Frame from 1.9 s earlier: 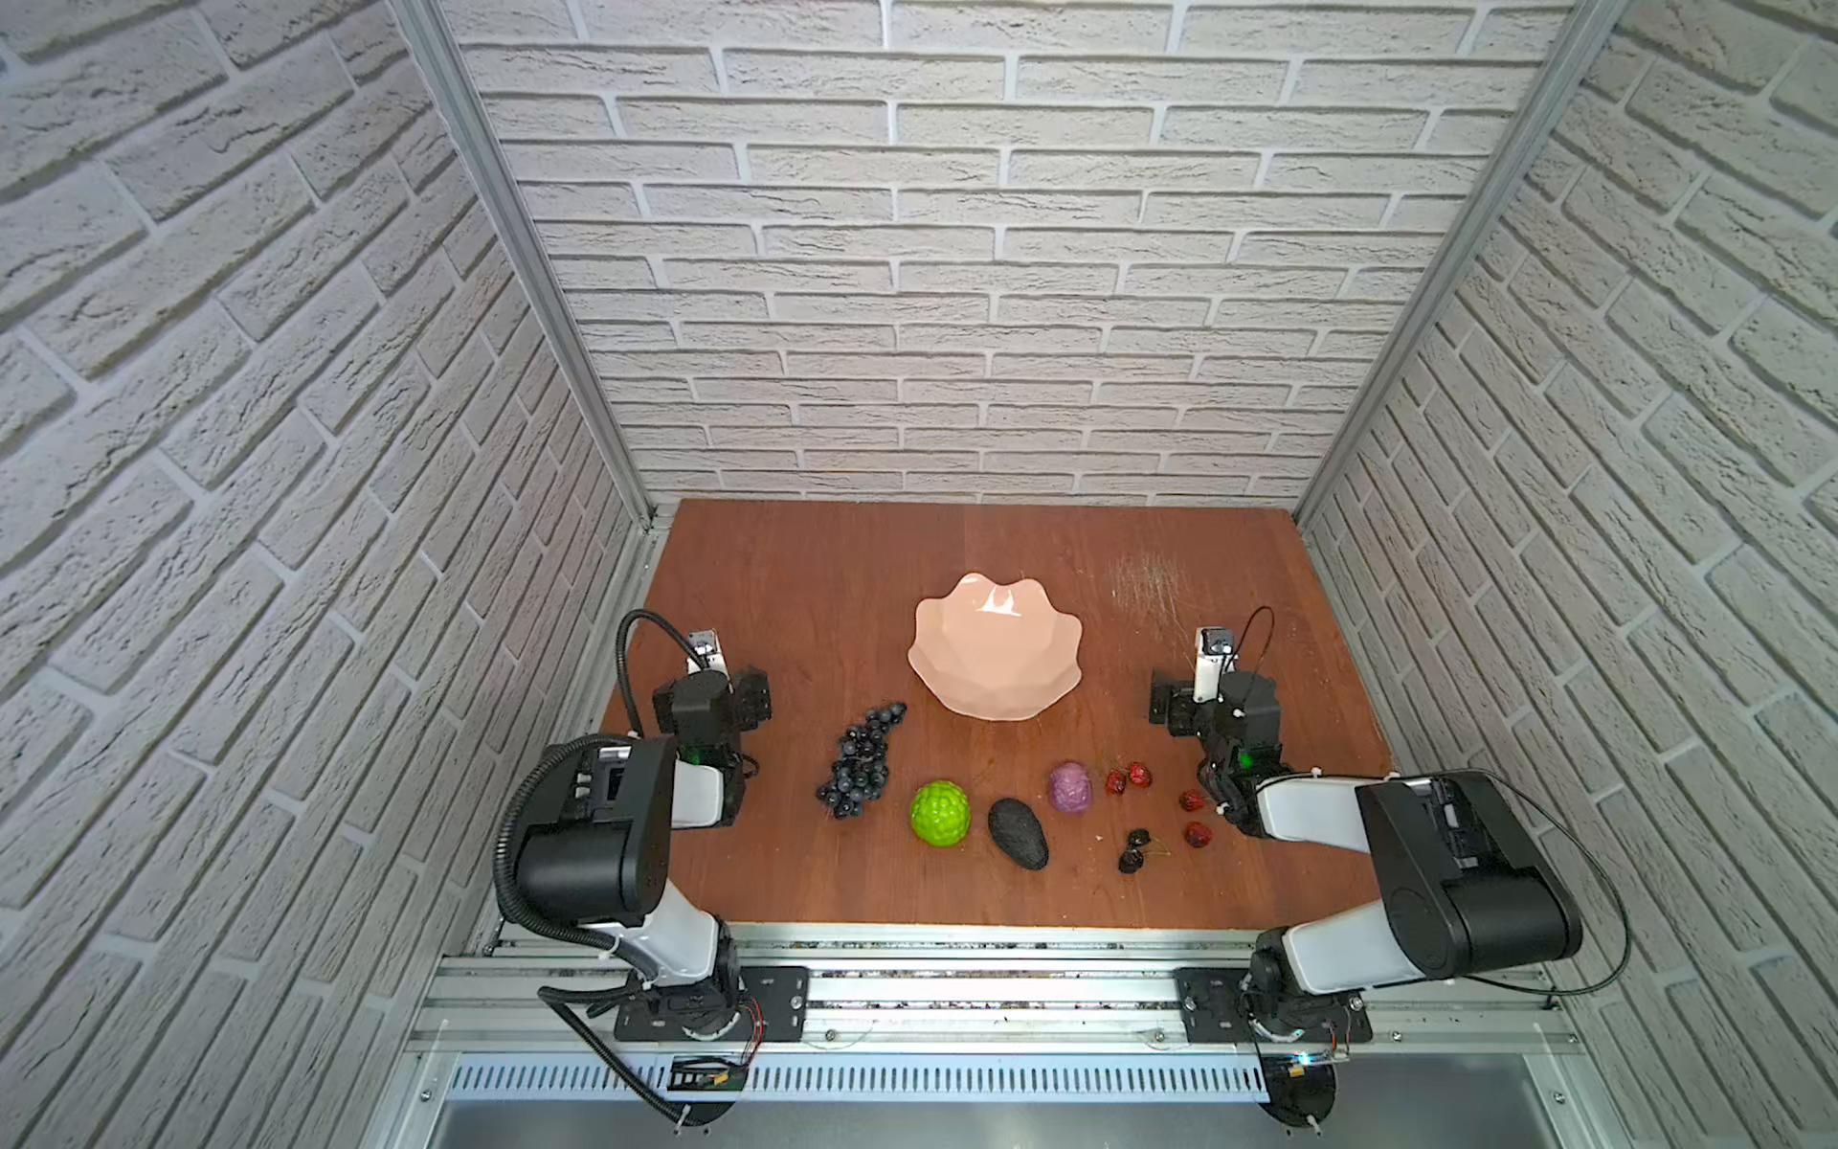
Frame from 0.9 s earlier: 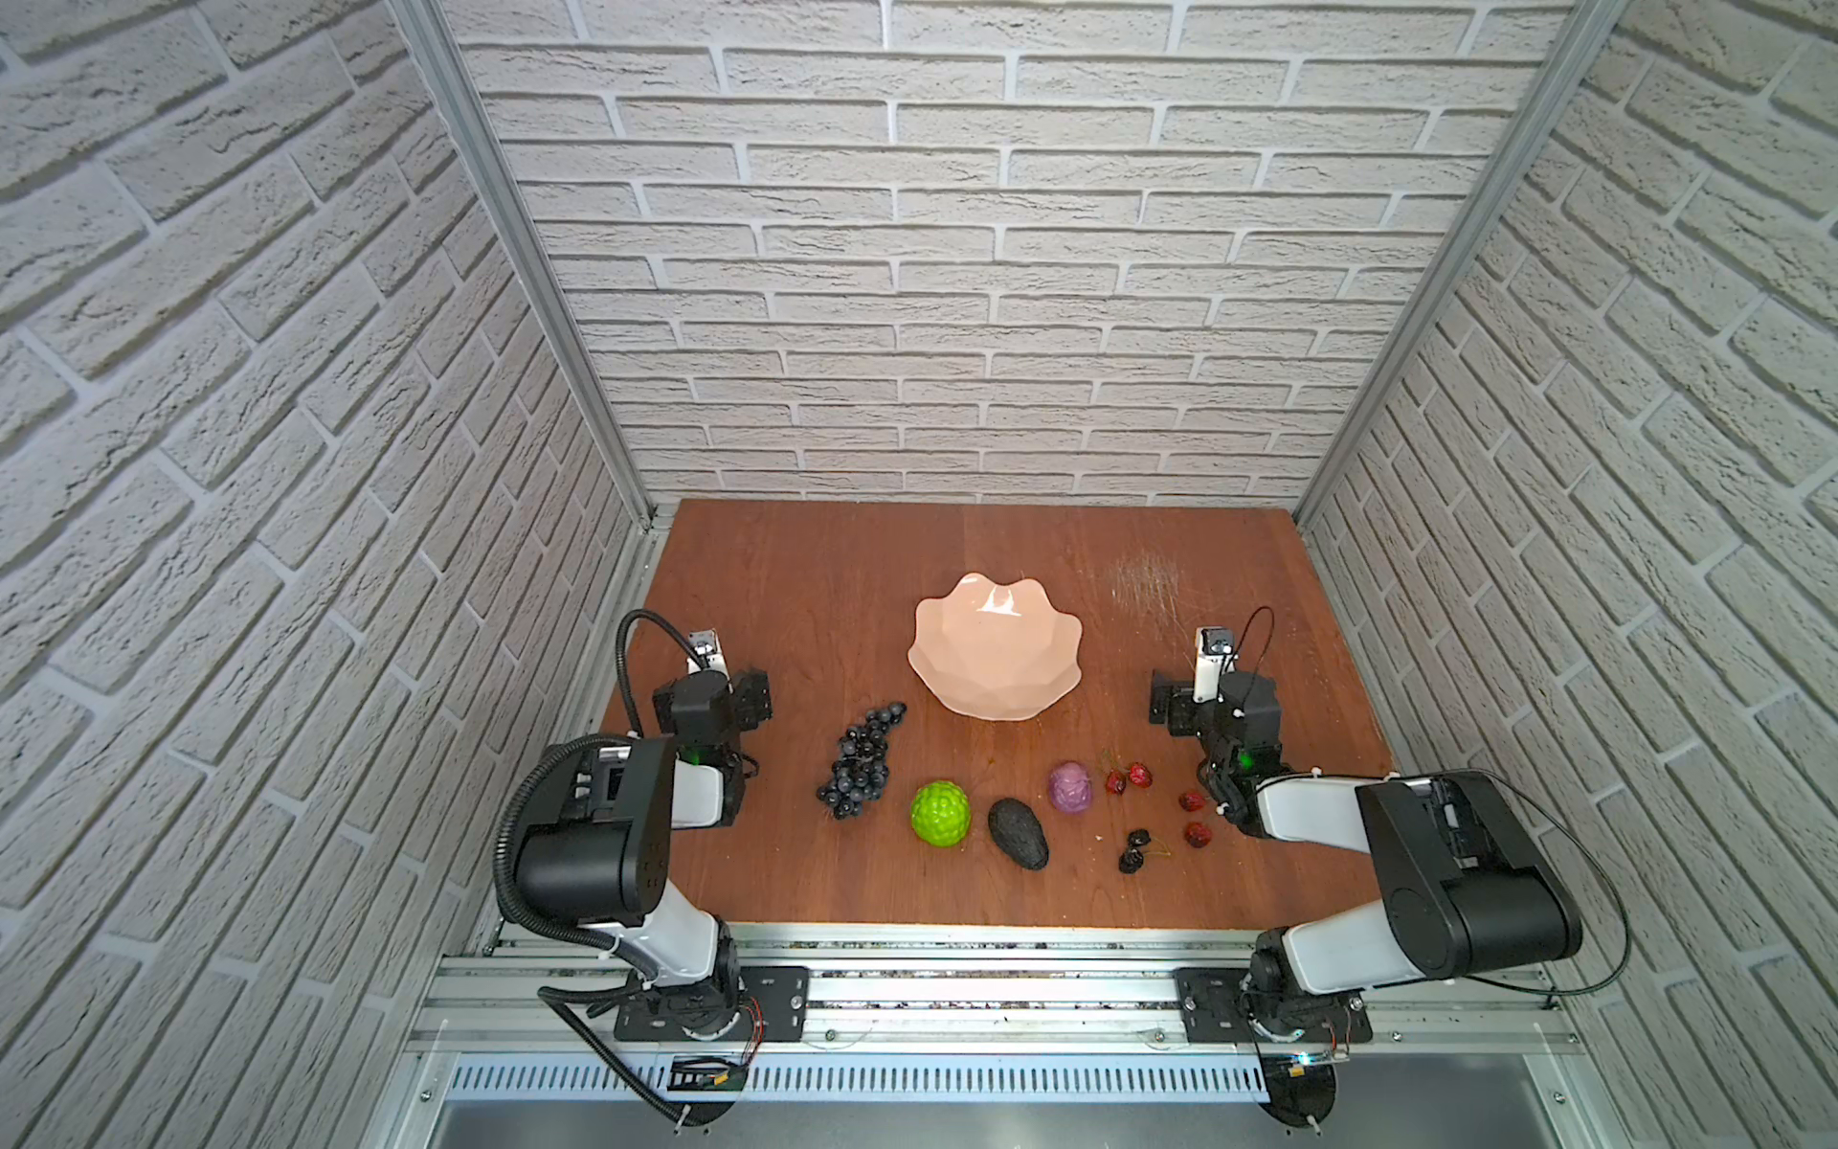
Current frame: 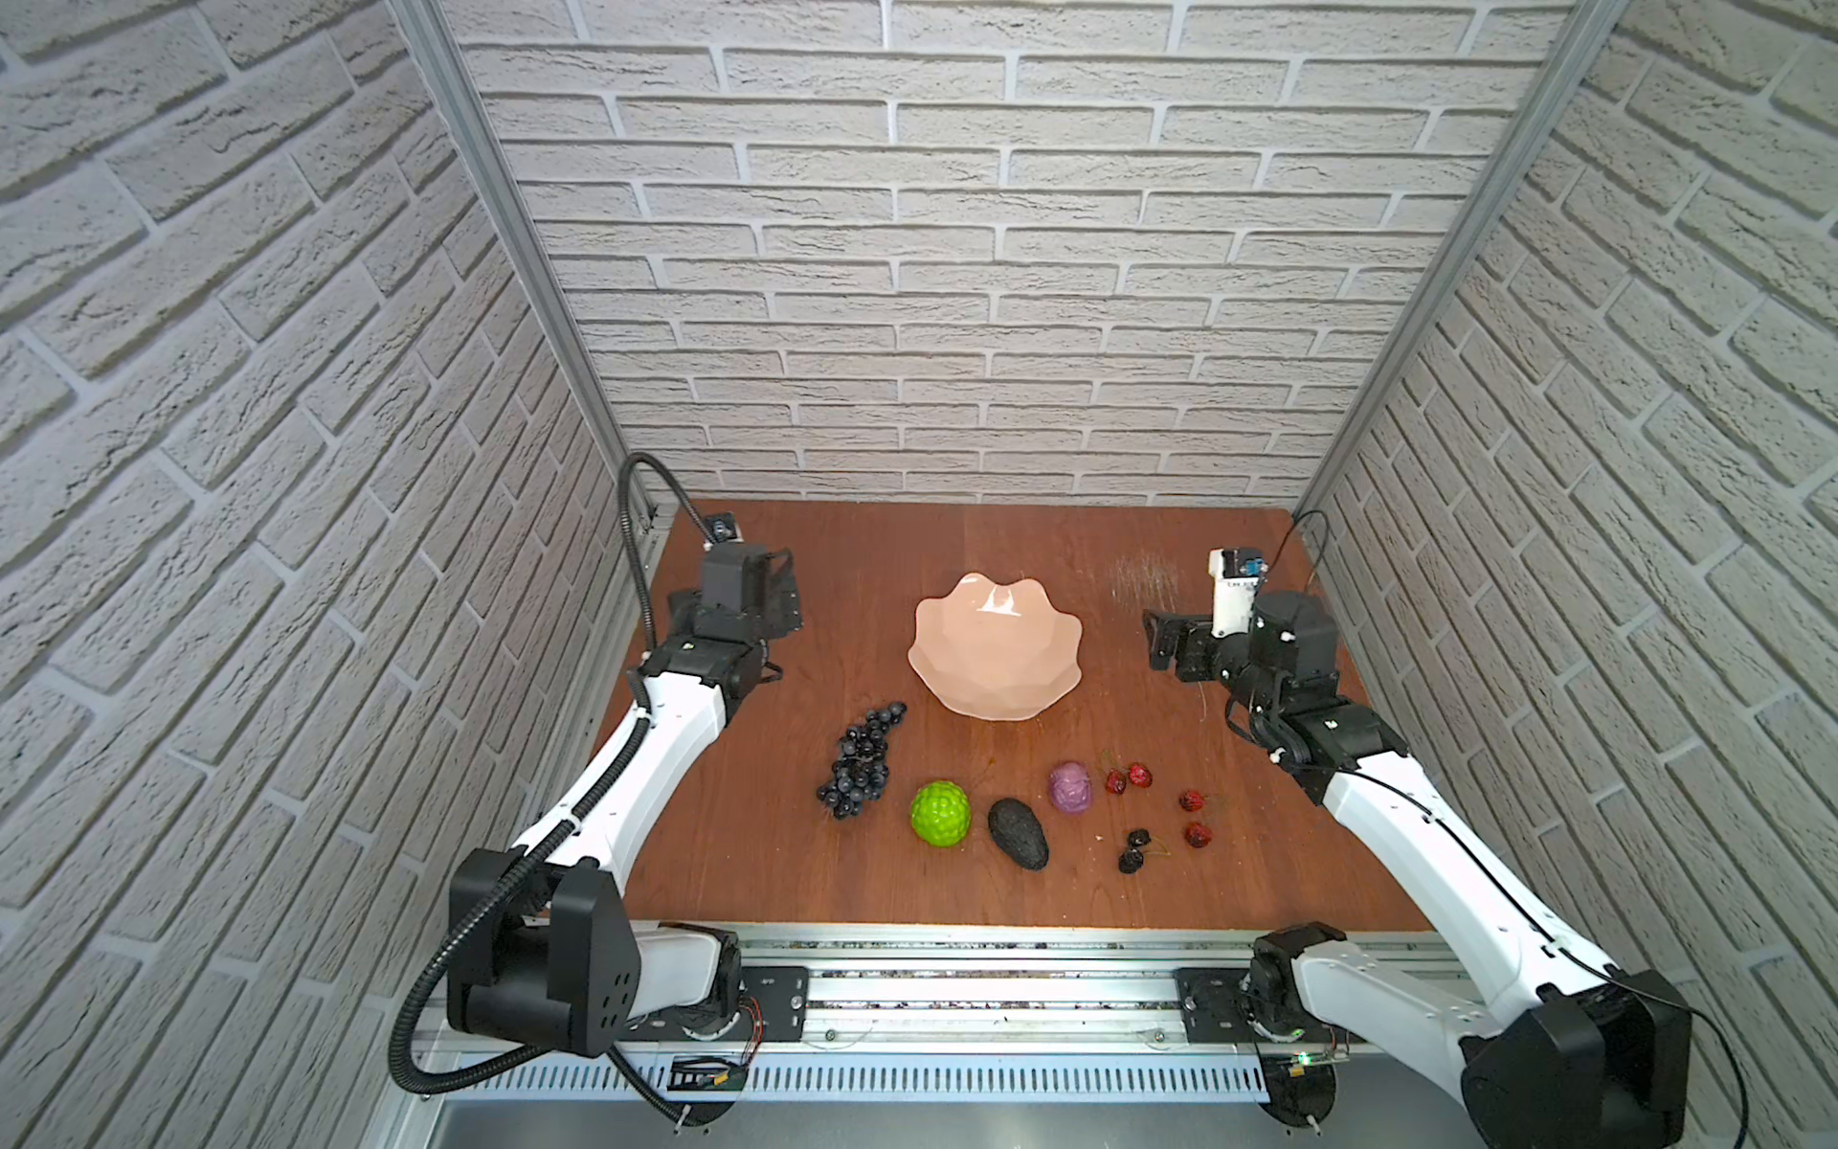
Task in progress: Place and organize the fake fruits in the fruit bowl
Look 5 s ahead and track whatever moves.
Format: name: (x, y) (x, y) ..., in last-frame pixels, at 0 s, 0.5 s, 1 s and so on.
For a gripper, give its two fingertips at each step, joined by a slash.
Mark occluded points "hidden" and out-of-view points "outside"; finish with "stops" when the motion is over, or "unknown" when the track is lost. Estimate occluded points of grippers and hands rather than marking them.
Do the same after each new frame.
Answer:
bumpy green fruit: (939, 813) (939, 813) (943, 815) (947, 816) (948, 816) (950, 757) (975, 671) (986, 628) stops
robot's left gripper: (708, 605)/(781, 587) (884, 740)/(957, 742) (916, 806)/(982, 810) (917, 818)/(980, 820) (922, 819)/(975, 820) (921, 784)/(977, 783) (954, 643)/(1004, 643) (968, 631)/(1014, 637) (956, 636)/(1000, 645) stops
robot's right gripper: (1142, 610)/(1211, 607) (1102, 635)/(1164, 630) (1089, 637)/(1148, 633) (1087, 641)/(1144, 637) (1086, 641)/(1142, 638) (1083, 644)/(1137, 640) (1077, 664)/(1129, 655) (1070, 711)/(1122, 694) (1049, 738)/(1099, 715) (1032, 759)/(1080, 732) (1026, 754)/(1074, 726)

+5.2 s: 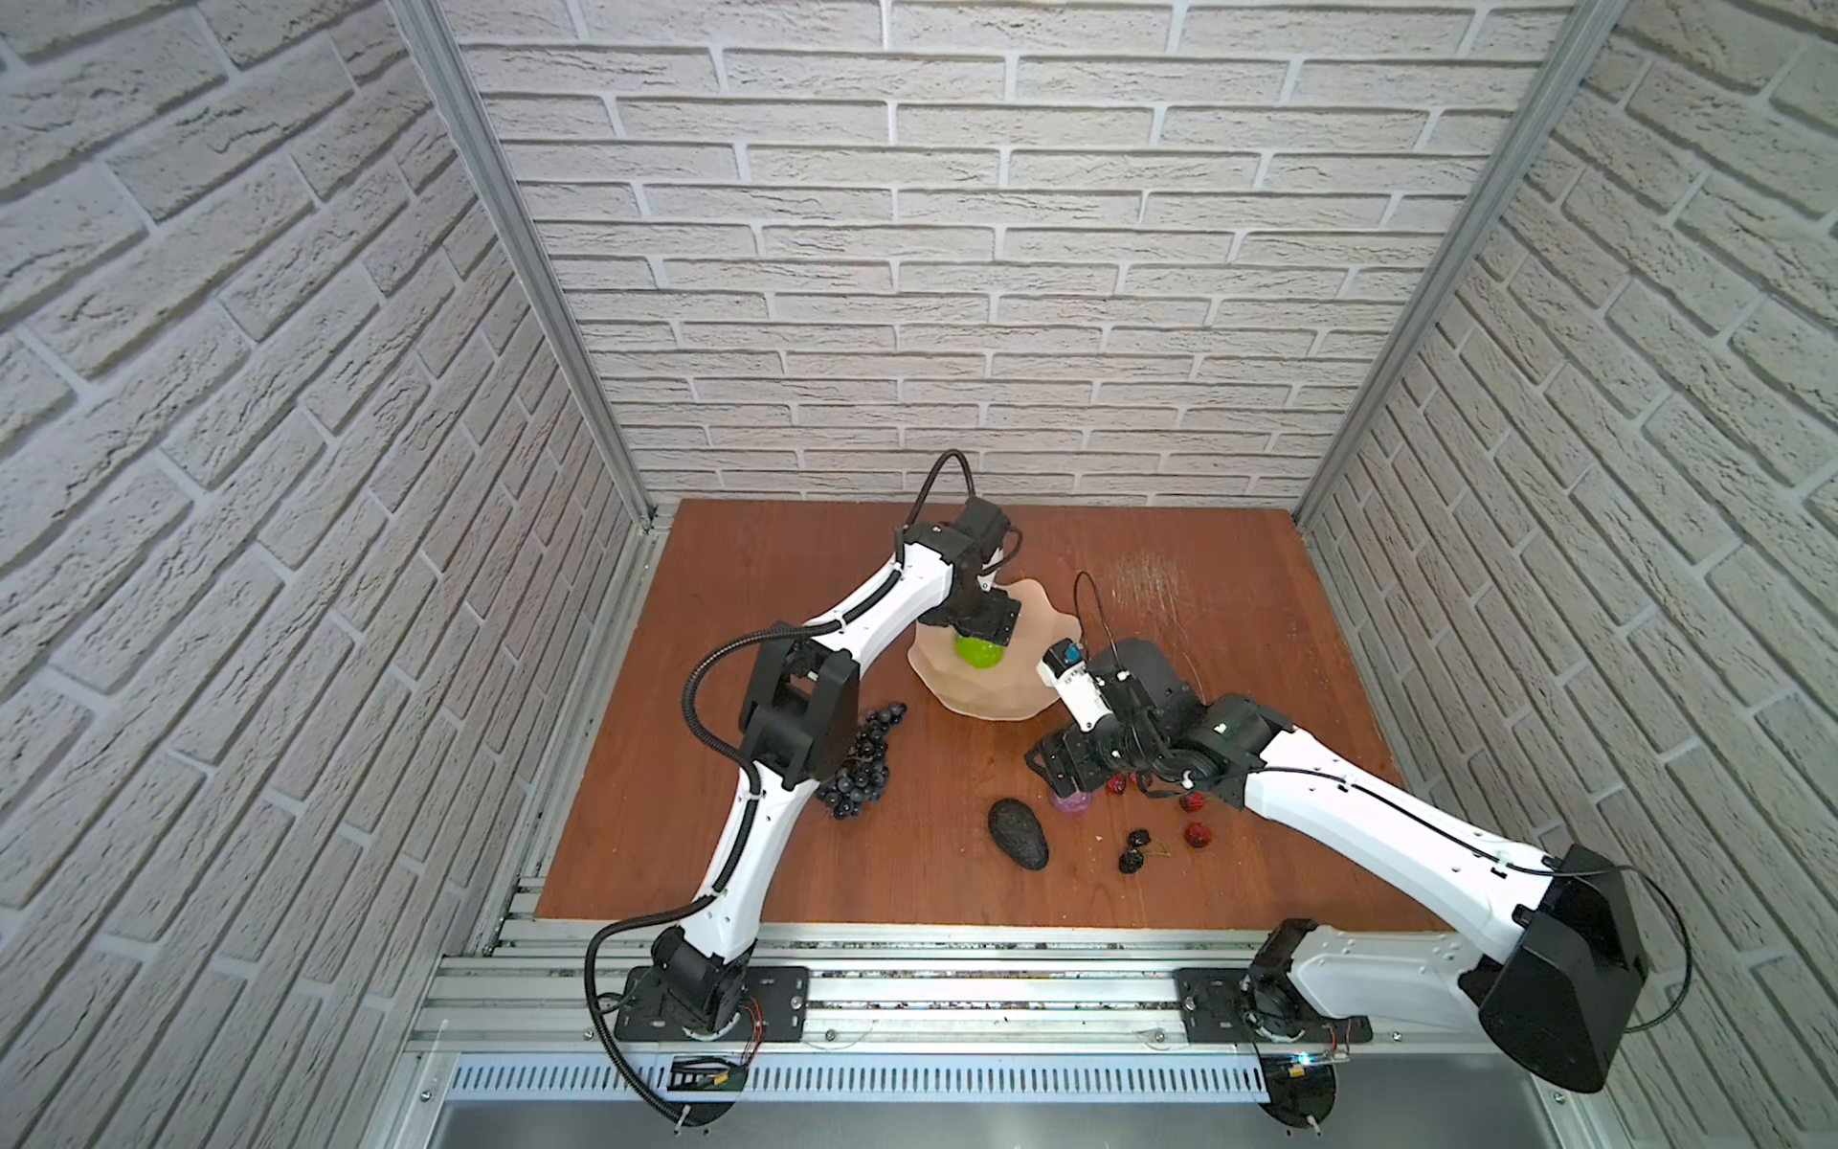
dark avocado: (1017, 833) (1017, 833) (1017, 833) (1017, 833) (1017, 833) (1022, 689) (1025, 641) (1023, 637) (1017, 635) stops
robot's left gripper: (952, 622)/(1007, 632) (911, 615)/(969, 613) (866, 650)/(928, 645) (862, 659)/(924, 653) (857, 657)/(919, 650) (836, 658)/(899, 649) (828, 668)/(892, 657) (824, 667)/(888, 655) (823, 668)/(887, 656) (823, 670)/(887, 658) (826, 690)/(887, 677)
robot's right gripper: (1027, 756)/(1074, 726) (988, 803)/(1025, 763) (983, 826)/(1019, 784) (992, 844)/(1023, 810) (994, 843)/(1021, 814) (997, 682)/(1029, 662) (1011, 631)/(1041, 613) (1006, 633)/(1035, 616) (1001, 627)/(1030, 610) (998, 631)/(1033, 610) (1022, 606)/(1064, 583)

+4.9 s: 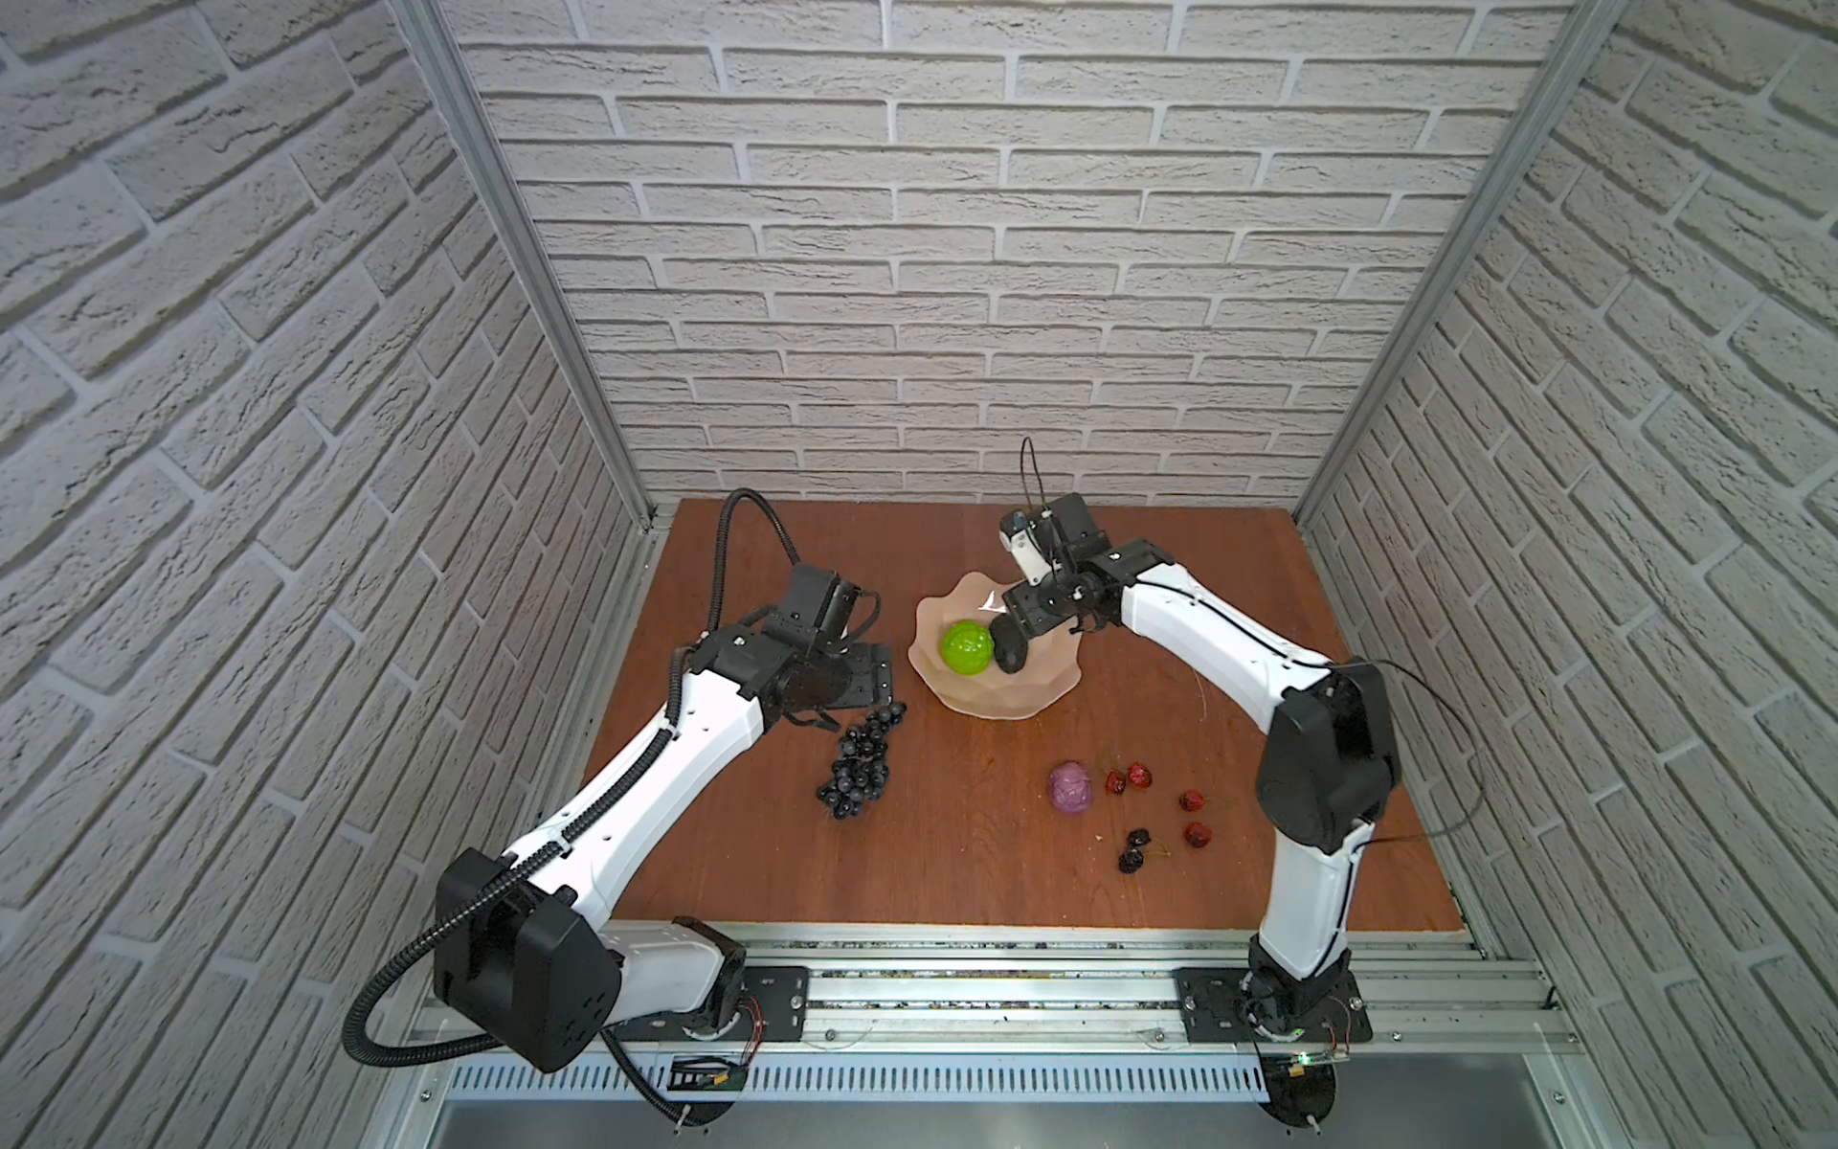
robot's left gripper: (824, 689)/(886, 676) (833, 688)/(892, 674) (831, 695)/(891, 680) (831, 697)/(890, 681) (827, 696)/(887, 681) (815, 709)/(876, 691) (801, 708)/(861, 691) (796, 711)/(857, 694) (795, 714)/(857, 696) (793, 749)/(849, 729) (817, 841)/(853, 824)
robot's right gripper: (1013, 606)/(1053, 584) (1049, 719)/(1091, 697) (1041, 792)/(1084, 770) (1040, 793)/(1075, 774) (1046, 788)/(1075, 772) (1023, 660)/(1052, 644) (1029, 645)/(1055, 630) (1027, 659)/(1052, 644) (1017, 655)/(1051, 635) (1021, 629)/(1063, 605) (1012, 651)/(1053, 625)

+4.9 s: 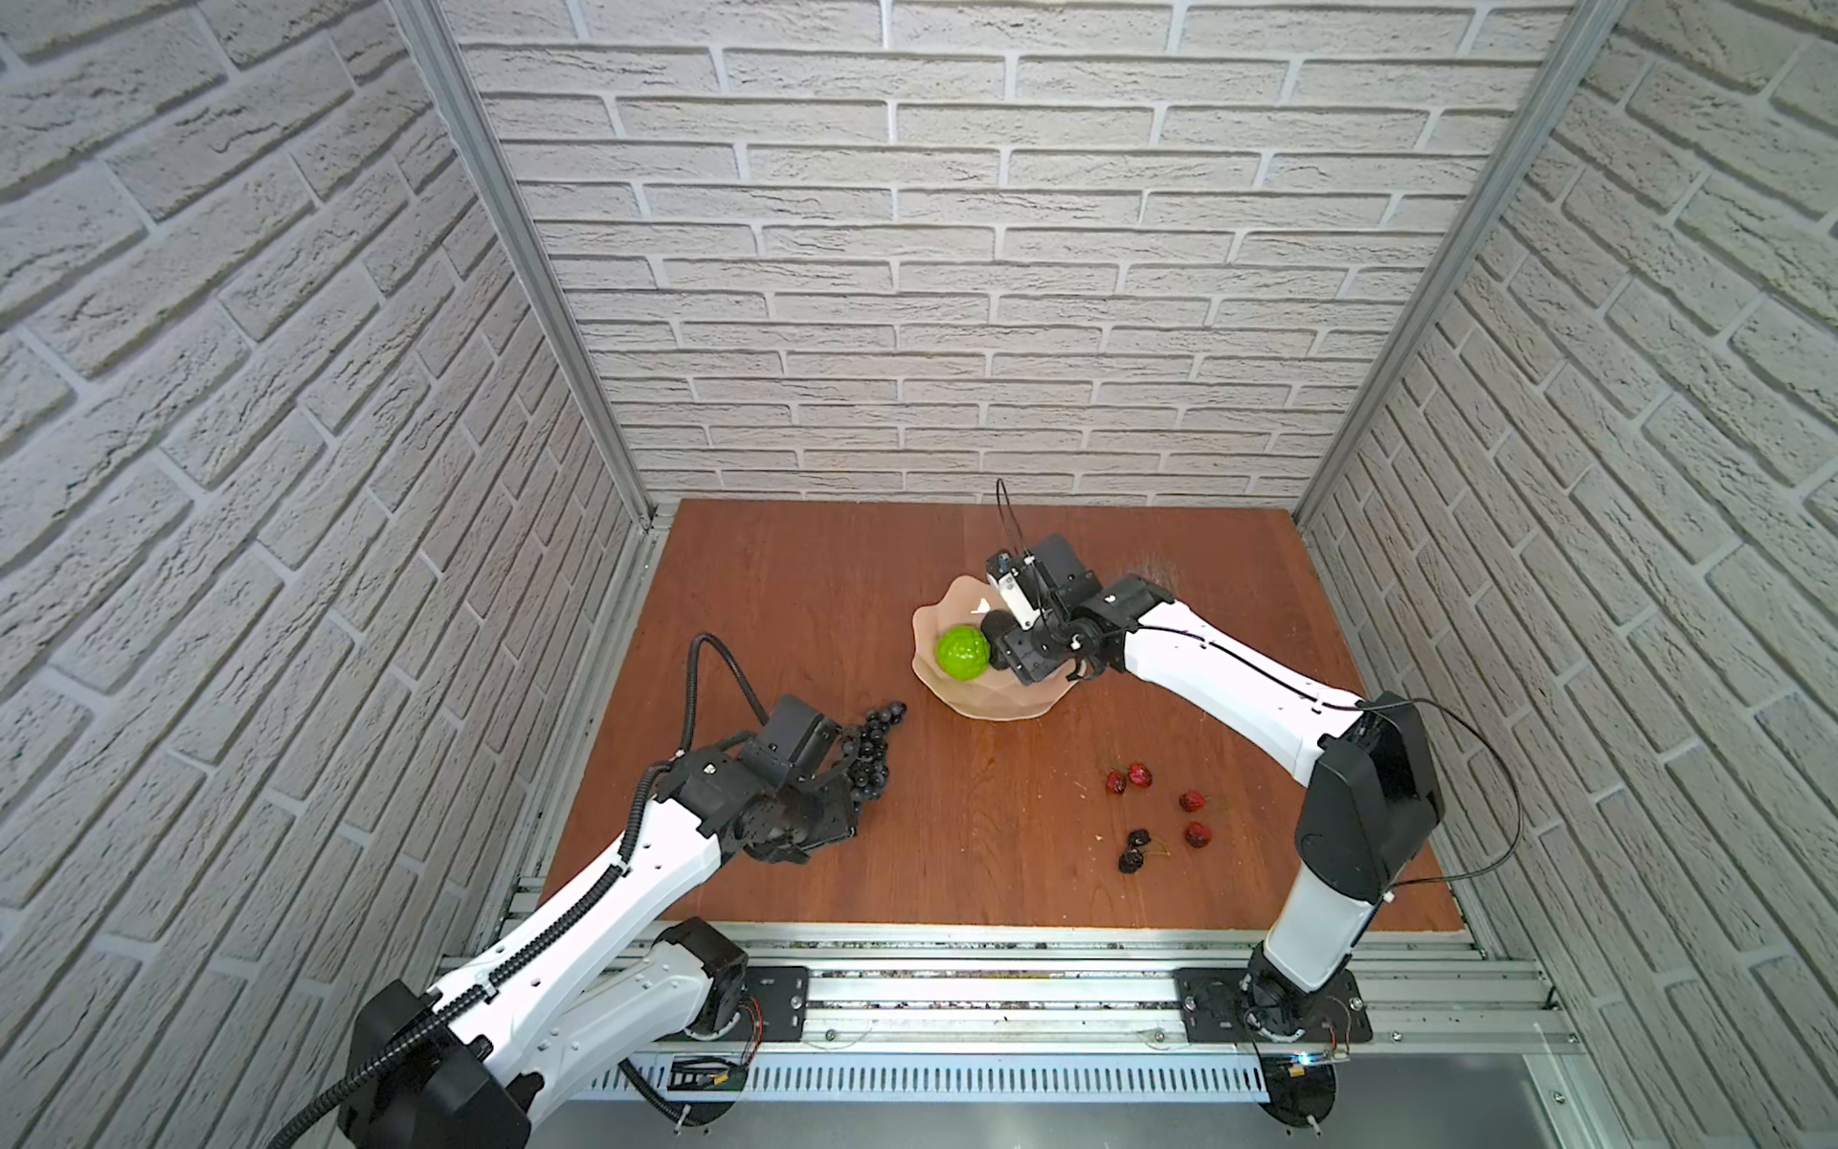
bunch of dark grapes: (859, 761) (859, 761) (859, 761) (859, 761) (859, 761) (859, 761) (861, 759) (864, 754) (864, 753) (862, 721) (908, 649)
robot's left gripper: (813, 838)/(852, 820) (829, 837)/(857, 823) (837, 820)/(851, 813) (845, 800)/(845, 800) (812, 810)/(837, 797) (802, 804)/(823, 789) (822, 795)/(841, 779) (832, 783)/(836, 779) (834, 775)/(835, 774) (847, 704)/(848, 704) (896, 620)/(897, 620)
robot's right gripper: (1012, 648)/(1053, 620) (1011, 639)/(1051, 616) (1002, 659)/(1038, 637) (997, 662)/(1033, 639) (997, 666)/(1032, 643) (996, 667)/(1032, 644) (994, 668)/(1029, 644) (993, 669)/(1027, 646) (991, 670)/(1026, 647) (992, 665)/(1028, 642) (1054, 630)/(1092, 621)

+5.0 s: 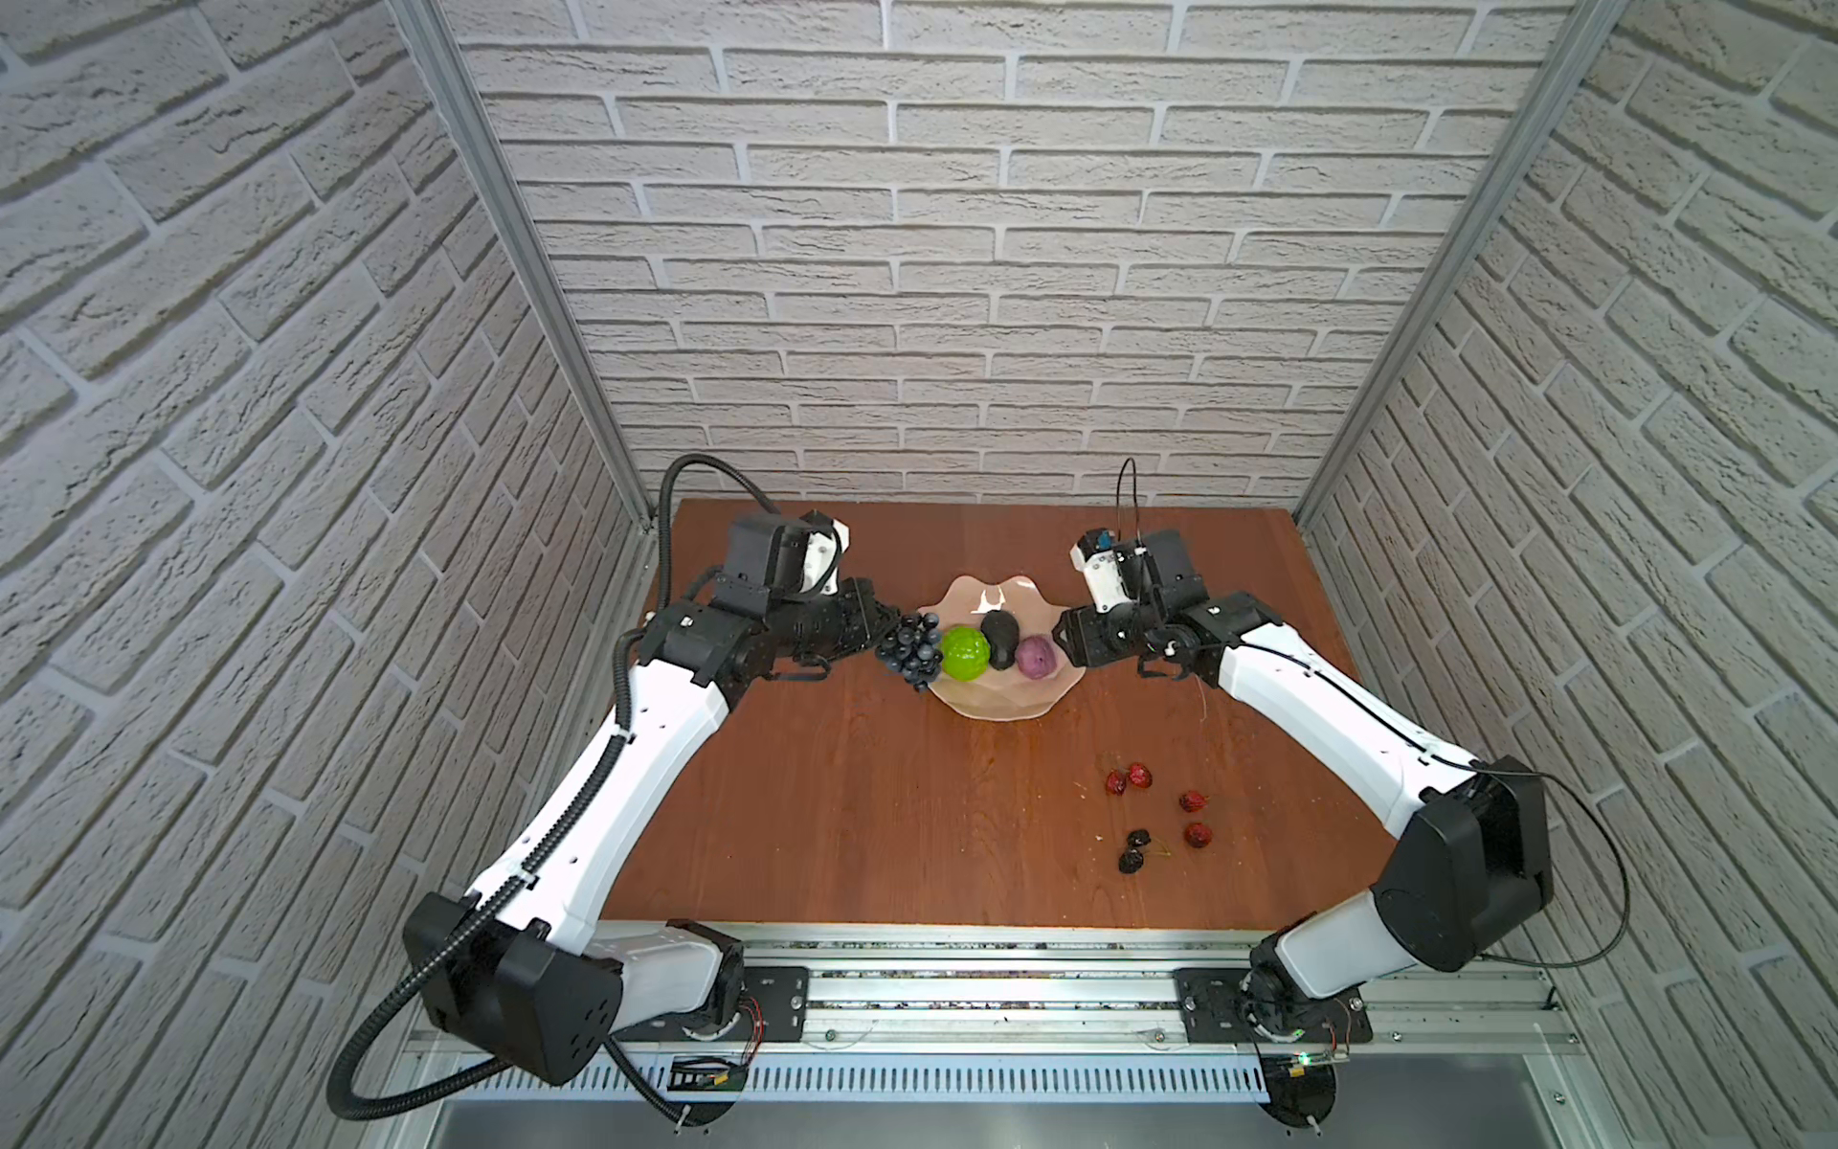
bunch of dark grapes: (908, 649) (1005, 638) (1025, 643) (1027, 653) (1025, 664) (1009, 676) (998, 681) stops
robot's left gripper: (896, 620)/(897, 620) (998, 603)/(998, 603) (1026, 615)/(1027, 615) (1043, 605)/(1044, 605) (1017, 633)/(1018, 632) (994, 646)/(995, 645) (971, 662)/(986, 657) (943, 651)/(976, 644) (904, 660)/(941, 657) (888, 693)/(926, 689) (881, 693)/(918, 688)
robot's right gripper: (1054, 630)/(1092, 621) (1084, 637)/(1123, 632) (1093, 639)/(1133, 634) (1095, 644)/(1134, 638) (1095, 644)/(1134, 638) (1095, 645)/(1133, 639) (1095, 645)/(1133, 639) (1095, 647)/(1133, 641) (1130, 667)/(1170, 664) (1154, 763)/(1201, 773) (1199, 783)/(1240, 816)

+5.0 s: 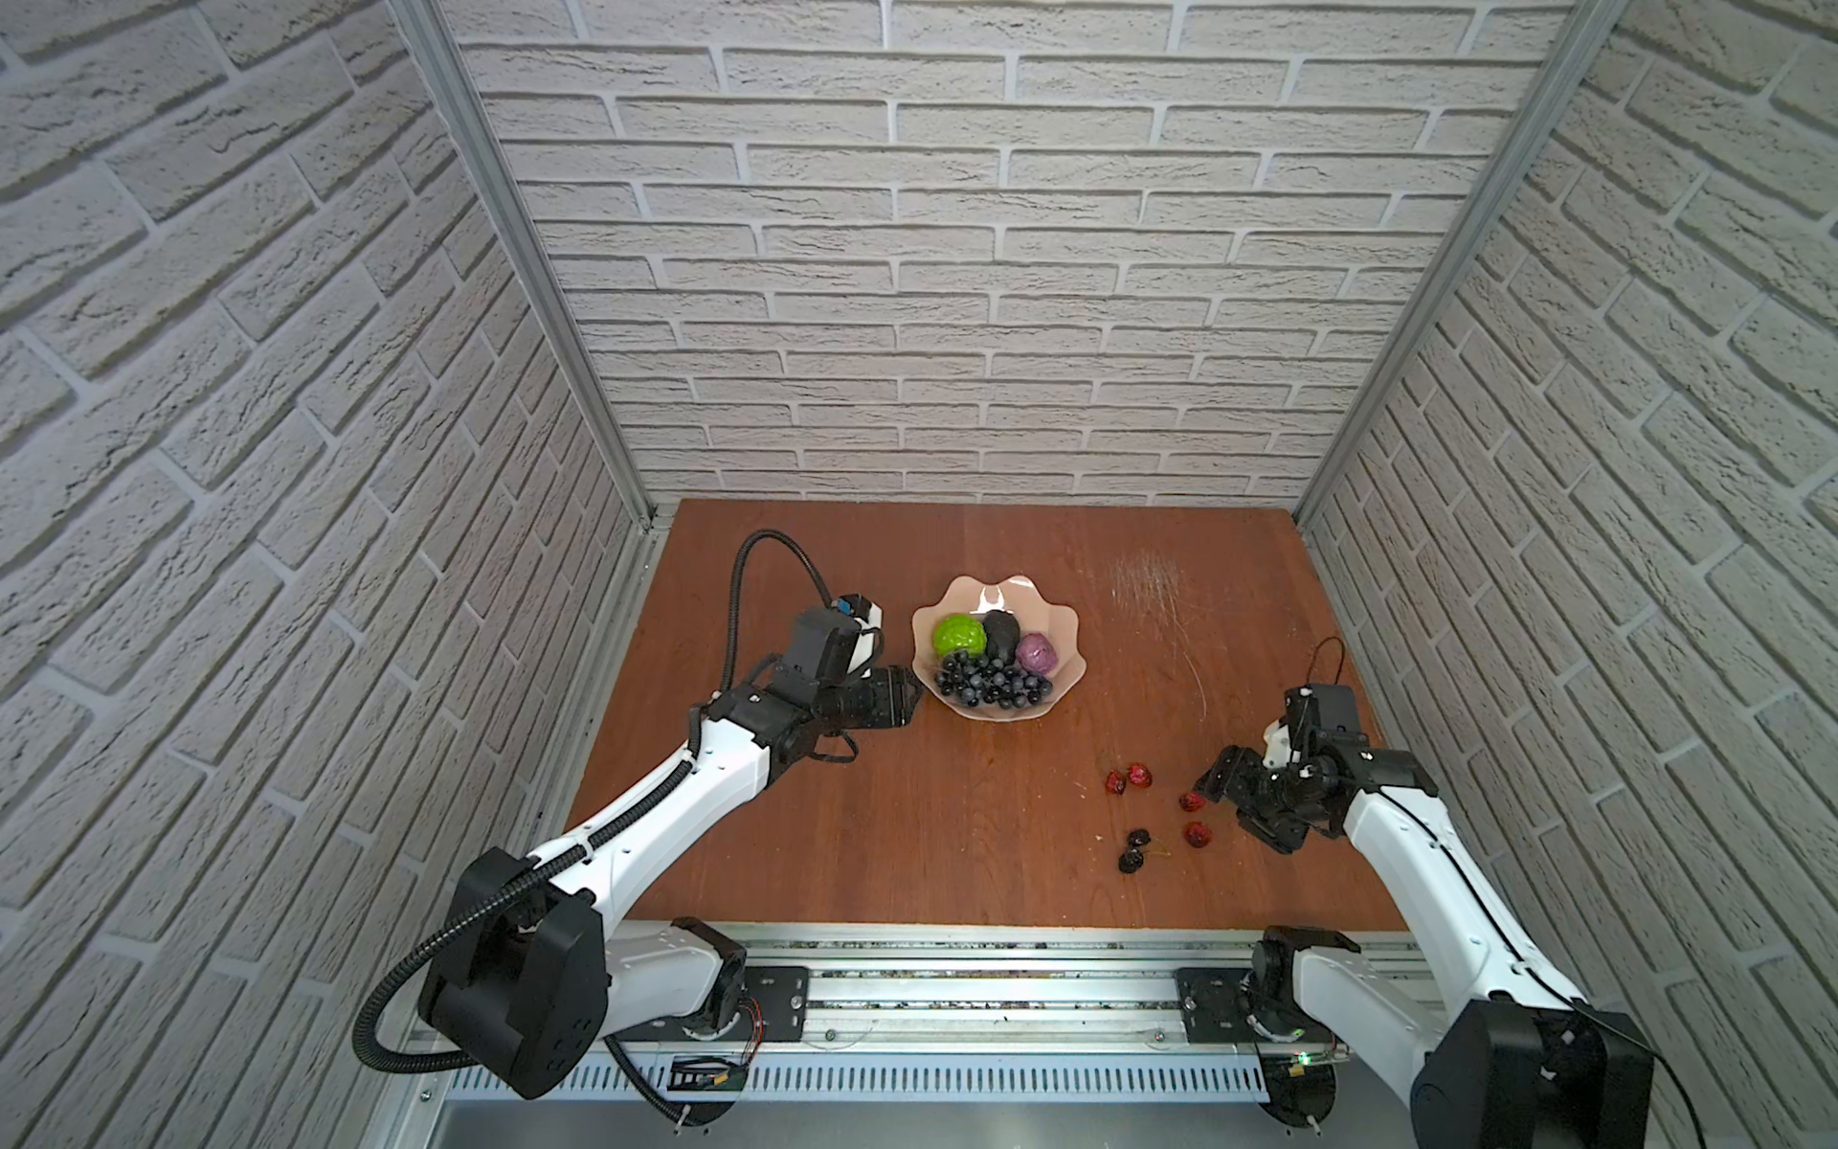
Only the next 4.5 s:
pair of red cherries: (1195, 819) (1195, 819) (1195, 819) (1188, 809) (1175, 734) (1090, 622) (1028, 596) (1025, 613) stops
robot's right gripper: (1199, 783)/(1240, 816) (1194, 794)/(1228, 827) (1195, 794)/(1212, 812) (1202, 796)/(1203, 797) (1200, 724)/(1200, 725) (1101, 588)/(1102, 589) (1033, 581)/(1034, 581) (1028, 593)/(1030, 594) (1018, 595)/(1035, 599) (1037, 569)/(1066, 569)

